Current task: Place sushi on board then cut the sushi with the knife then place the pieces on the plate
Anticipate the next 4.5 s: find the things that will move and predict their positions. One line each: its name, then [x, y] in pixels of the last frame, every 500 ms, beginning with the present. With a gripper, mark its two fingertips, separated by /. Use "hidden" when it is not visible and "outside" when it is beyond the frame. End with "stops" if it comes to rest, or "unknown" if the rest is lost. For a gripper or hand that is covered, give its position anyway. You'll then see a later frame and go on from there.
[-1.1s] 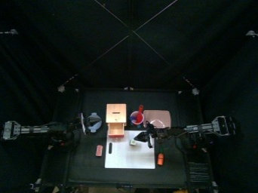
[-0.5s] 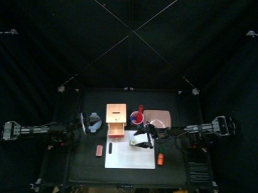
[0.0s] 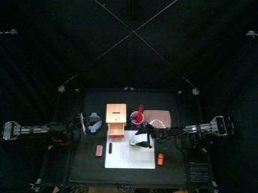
dark green sushi roll: [133, 143] [133, 143] [132, 147] [131, 153] [130, 156] stops
right gripper: [135, 135]/[135, 144] [134, 136]/[133, 145] [133, 140]/[133, 149] [132, 145]/[133, 154] [136, 140]/[135, 150] [146, 119]/[144, 128] [146, 112]/[147, 121] [141, 108]/[145, 116] [135, 107]/[141, 113] [133, 106]/[139, 112]

